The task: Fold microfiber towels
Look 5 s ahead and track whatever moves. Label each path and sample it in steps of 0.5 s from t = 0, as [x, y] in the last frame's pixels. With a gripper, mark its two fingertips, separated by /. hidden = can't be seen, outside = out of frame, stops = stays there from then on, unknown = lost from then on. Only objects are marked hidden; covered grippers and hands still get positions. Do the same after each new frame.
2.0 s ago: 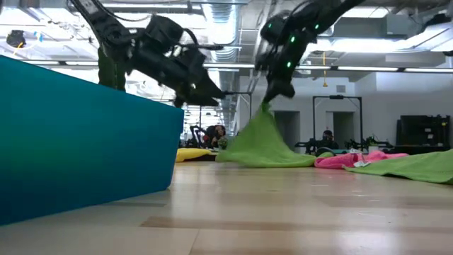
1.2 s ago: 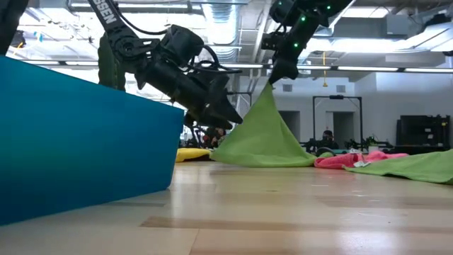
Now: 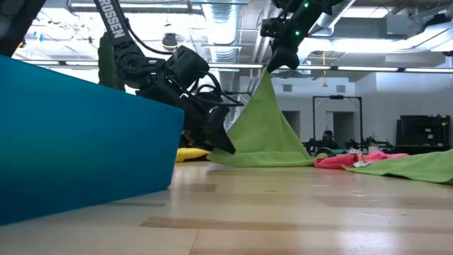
green microfiber towel: [263, 132] [265, 126] [255, 115] [245, 104] [239, 101] [239, 110] [239, 120] [238, 122] [239, 86] [239, 65] [243, 84]
robot's left gripper: [227, 152]/[233, 151] [230, 140]/[230, 140] [183, 52]/[183, 52] [173, 28]/[173, 28] [188, 64]/[188, 64] [171, 76]/[171, 76] [148, 92]/[148, 92] [154, 96]/[154, 96] [178, 30]/[178, 30] [176, 10]/[176, 10] [192, 57]/[192, 57]
robot's right gripper: [267, 73]/[267, 73] [277, 58]/[277, 57] [305, 36]/[305, 36] [311, 23]/[311, 23] [304, 52]/[305, 51] [311, 73]/[311, 73] [351, 98]/[350, 97] [337, 102]/[337, 102] [315, 29]/[315, 29] [319, 16]/[319, 16] [313, 45]/[313, 45]

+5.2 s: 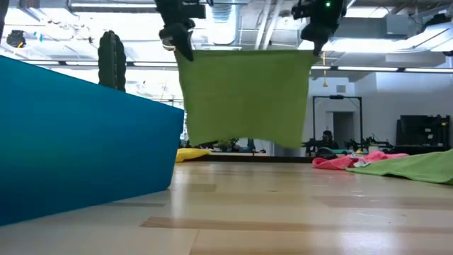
green microfiber towel: [245, 96] [247, 122] [250, 137] [252, 140] [250, 143] [251, 143] [254, 141] [256, 140] [256, 144] [255, 146] [255, 150]
robot's left gripper: [189, 61]/[189, 61] [162, 119]/[162, 119] [138, 129]/[138, 129] [135, 128]/[135, 128] [158, 130]/[158, 130] [161, 131]/[161, 131] [160, 132]/[160, 132] [157, 128]/[157, 128] [163, 130]/[163, 130] [169, 133]/[169, 133] [173, 136]/[173, 136]
robot's right gripper: [318, 56]/[318, 56] [348, 94]/[348, 94] [380, 99]/[380, 99] [377, 101]/[377, 101] [348, 121]/[348, 121] [350, 119]/[350, 119] [380, 113]/[379, 113] [383, 96]/[382, 96] [361, 121]/[360, 121] [347, 126]/[347, 126] [346, 138]/[346, 138]

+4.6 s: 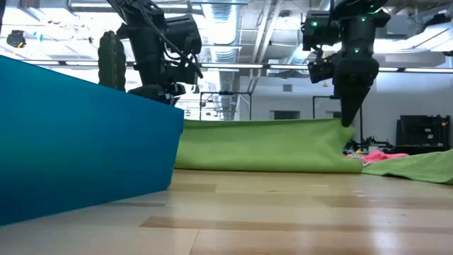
green microfiber towel: [255, 147] [255, 151] [255, 152] [255, 157] [255, 164] stops
robot's left gripper: [169, 133]/[169, 133] [171, 138]/[171, 138] [174, 138]/[174, 138] [175, 136]/[172, 140] [174, 115]/[174, 115] [151, 135]/[152, 136] [154, 154]/[156, 158] [154, 144]/[157, 149] [155, 147]/[158, 152] [156, 149]/[157, 149] [161, 149]/[161, 149]
robot's right gripper: [346, 126]/[346, 126] [344, 138]/[344, 138] [335, 144]/[335, 144] [328, 142]/[329, 142] [301, 133]/[301, 135] [310, 154]/[310, 154] [306, 156]/[307, 155] [306, 155]/[306, 155] [304, 155]/[305, 154] [305, 155]/[306, 155] [310, 157]/[310, 156]

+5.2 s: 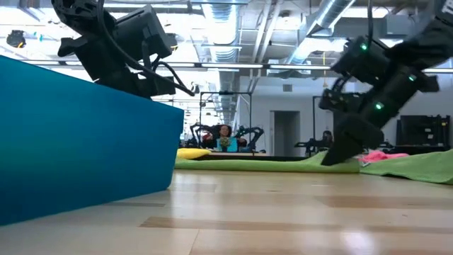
blue plastic bin: [81, 142] [81, 142] [81, 142] [81, 142] [79, 142] [71, 142] stops
robot's left gripper: [158, 152]/[158, 152] [144, 153]/[144, 153] [128, 156]/[128, 157] [159, 129]/[160, 130] [144, 168]/[144, 168] [147, 128]/[147, 128] [147, 157]/[147, 157] [143, 142]/[143, 142] [208, 122]/[208, 122] [206, 155]/[206, 155] [206, 152]/[206, 152]
robot's right gripper: [322, 169]/[322, 168] [327, 172]/[327, 172] [327, 173]/[328, 172] [328, 174]/[328, 173] [329, 174]/[329, 173] [329, 174]/[329, 173] [329, 174]/[329, 173] [328, 174]/[329, 173] [325, 154]/[326, 154] [349, 139]/[348, 139] [362, 174]/[356, 166]

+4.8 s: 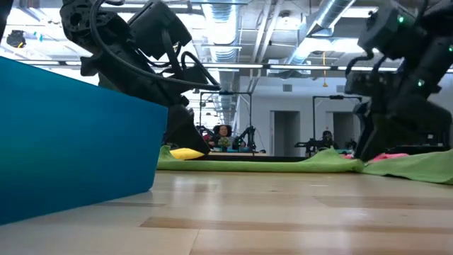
green microfiber towel: [256, 165] [254, 164] [242, 159] [227, 152] [209, 143] [198, 146] [204, 142] [196, 146] [192, 147] [188, 149] [187, 150]
robot's left gripper: [207, 151]/[207, 151] [203, 154]/[203, 154] [198, 158]/[198, 158] [186, 114]/[186, 114] [170, 90]/[170, 90] [156, 94]/[156, 94] [152, 96]/[152, 96] [147, 96]/[147, 96] [145, 97]/[145, 97] [144, 98]/[144, 98] [146, 107]/[146, 107]
robot's right gripper: [363, 162]/[356, 158] [357, 171]/[354, 166] [323, 129]/[323, 129] [260, 111]/[260, 111] [212, 95]/[212, 95] [190, 104]/[191, 103] [197, 84]/[197, 84] [201, 101]/[201, 100] [185, 109]/[186, 108] [169, 114]/[170, 113] [177, 92]/[180, 89]

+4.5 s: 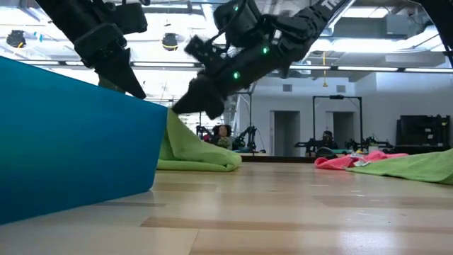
green microfiber towel: [188, 149] [187, 150] [186, 152] [185, 154] [185, 154] [185, 154] [186, 154] [187, 151] [192, 146] [201, 148] [210, 151]
robot's left gripper: [144, 98]/[144, 98] [146, 107]/[146, 107] [159, 95]/[159, 96] [155, 101]/[154, 101] [149, 104]/[147, 104] [149, 109]/[139, 114] [157, 128]/[144, 137] [164, 122]/[163, 123] [181, 104]/[181, 104] [182, 119]/[182, 119] [188, 123]/[188, 123]
robot's right gripper: [169, 114]/[170, 113] [177, 92]/[180, 89] [216, 137]/[216, 132] [219, 156]/[220, 150] [224, 166]/[224, 163] [224, 163]/[224, 161] [224, 163]/[224, 161] [226, 164]/[226, 162] [231, 156]/[232, 155] [241, 160]/[243, 159] [239, 157]/[243, 151]

